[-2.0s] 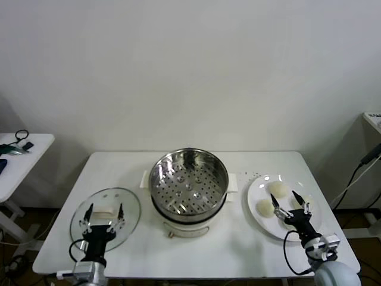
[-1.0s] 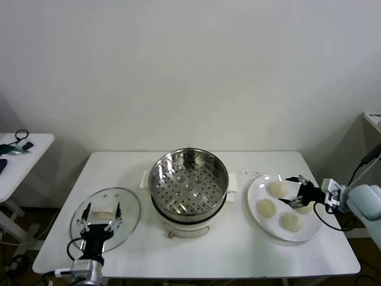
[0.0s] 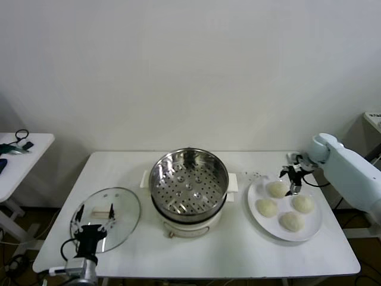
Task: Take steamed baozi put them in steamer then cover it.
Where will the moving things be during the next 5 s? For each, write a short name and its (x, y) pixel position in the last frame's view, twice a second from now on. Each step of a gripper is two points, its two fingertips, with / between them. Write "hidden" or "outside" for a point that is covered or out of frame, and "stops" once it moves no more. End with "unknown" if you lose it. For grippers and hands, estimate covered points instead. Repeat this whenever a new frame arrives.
white baozi: (278, 189) (277, 189) (276, 188) (276, 181) (253, 150) (210, 146) (190, 160) (189, 168) stops
robot's left gripper: (82, 205)/(110, 203) (80, 208)/(108, 206) (78, 209)/(106, 207) (78, 211)/(106, 209) (81, 212)/(109, 211) (82, 214)/(110, 212) (80, 213)/(108, 212) stops
robot's right gripper: (280, 179)/(285, 197) (277, 182)/(284, 200) (278, 184)/(283, 198) (272, 170)/(279, 184) (239, 142)/(252, 154) (195, 148)/(212, 154) (180, 163)/(199, 164) (182, 172)/(200, 173) (183, 168)/(204, 169) (198, 154)/(218, 165) (241, 156)/(252, 175)

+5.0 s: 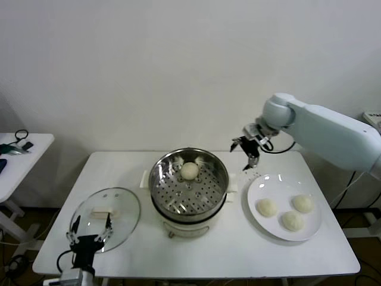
white baozi: (267, 208) (267, 208) (267, 208) (266, 208) (266, 203) (261, 179) (225, 154) (190, 155) (174, 174) (172, 187) (173, 189)
robot's left gripper: (79, 215)/(108, 212) (78, 216)/(107, 213) (76, 219)/(105, 216) (77, 220)/(106, 217) (77, 221)/(106, 218) (81, 220)/(110, 217) (86, 218)/(115, 216) (90, 221)/(118, 220) (86, 222)/(115, 221) stops
robot's right gripper: (241, 156)/(252, 175) (263, 181)/(270, 201) (268, 199)/(274, 219) (267, 201)/(272, 219) (267, 200)/(272, 216) (257, 167)/(261, 182) (222, 140)/(225, 156) (188, 152)/(190, 169) (176, 171)/(178, 189) (175, 180)/(178, 199) (180, 174)/(183, 195)

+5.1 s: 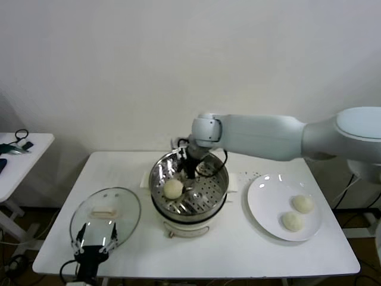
white baozi: (292, 221) (292, 221) (292, 221) (292, 221) (292, 221) (292, 220) (279, 205) (258, 180) (238, 154) (198, 176) (193, 198)
robot's left gripper: (85, 223)/(114, 222) (85, 221)/(114, 220) (83, 223)/(112, 222) (82, 226)/(111, 224) (81, 229)/(111, 226) (80, 230)/(110, 227) (80, 231)/(110, 228) (83, 231)/(112, 229) (84, 228)/(113, 227) (83, 230)/(112, 229) (83, 232)/(112, 230)
robot's right gripper: (184, 171)/(187, 192) (217, 161)/(223, 182) (260, 180)/(269, 201) (282, 201)/(292, 223) (290, 210)/(301, 231) (290, 213)/(300, 231) (288, 208)/(298, 224) (268, 171)/(282, 185) (227, 152)/(246, 160) (190, 178)/(210, 179) (186, 199)/(206, 197)

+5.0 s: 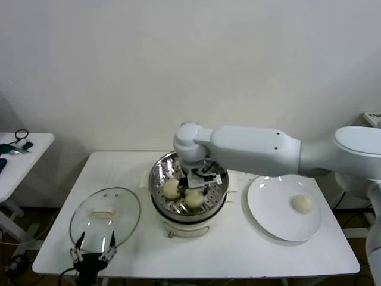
white baozi: (302, 204) (302, 204) (302, 204) (302, 204) (302, 204) (302, 204) (301, 203) (301, 204) (301, 203) (287, 180) (263, 175)
robot's left gripper: (83, 232)/(112, 230) (85, 231)/(114, 230) (84, 231)/(113, 230) (83, 229)/(112, 228) (83, 228)/(112, 227) (83, 228)/(112, 227) (82, 229)/(112, 228) (82, 231)/(112, 230) (83, 232)/(112, 230) (85, 235)/(114, 233) (90, 236)/(119, 235)
robot's right gripper: (186, 199)/(206, 197) (182, 204)/(206, 201) (184, 187)/(208, 187) (211, 154)/(229, 169) (262, 160)/(271, 180) (292, 183)/(302, 203) (300, 193)/(310, 212) (299, 195)/(309, 214) (300, 197)/(308, 213) (288, 178)/(294, 193) (245, 147)/(249, 163)

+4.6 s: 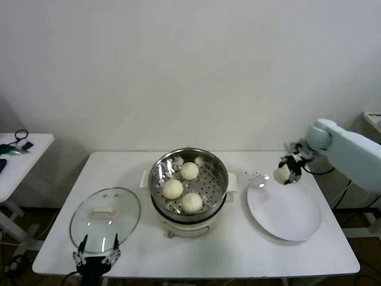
white baozi: (283, 175) (258, 175) (233, 176) (208, 177) (208, 180) (207, 182) stops
robot's left gripper: (86, 235)/(115, 233) (91, 236)/(119, 235) (91, 234)/(119, 233) (90, 233)/(118, 233) (90, 234)/(118, 233) (91, 233)/(119, 232) (88, 226)/(116, 225) (87, 221)/(116, 221) (92, 216)/(120, 218) (84, 211)/(109, 221) (93, 202)/(103, 219)
robot's right gripper: (280, 170)/(286, 186) (238, 145)/(241, 162) (217, 160)/(221, 178) (210, 171)/(213, 187) (208, 176)/(211, 193) (207, 171)/(212, 190) (205, 155)/(208, 176) (214, 143)/(208, 164) (239, 140)/(224, 155) (263, 156)/(245, 165) (273, 171)/(254, 176)

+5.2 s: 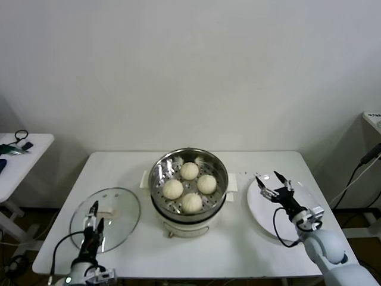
glass lid with white handle: (105, 220) (105, 220) (105, 220) (106, 219) (107, 217) (103, 215) (94, 207) (85, 196) (105, 178) (142, 175) (170, 176)
robot's left gripper: (97, 201)/(103, 218) (100, 200)/(103, 216) (99, 194)/(102, 209) (100, 190)/(103, 204) (104, 195)/(106, 200) (103, 195)/(104, 197) (89, 190)/(89, 191) (76, 175)/(77, 177) (95, 155)/(96, 157) (133, 150)/(134, 151) (164, 150)/(164, 152)
robot's right gripper: (275, 173)/(256, 178) (279, 176)/(260, 181) (277, 179)/(258, 185) (272, 183)/(254, 190) (269, 187)/(251, 194) (270, 187)/(252, 195) (274, 184)/(255, 192) (272, 183)/(254, 192) (272, 179)/(254, 187) (275, 176)/(256, 183) (281, 177)/(262, 183)

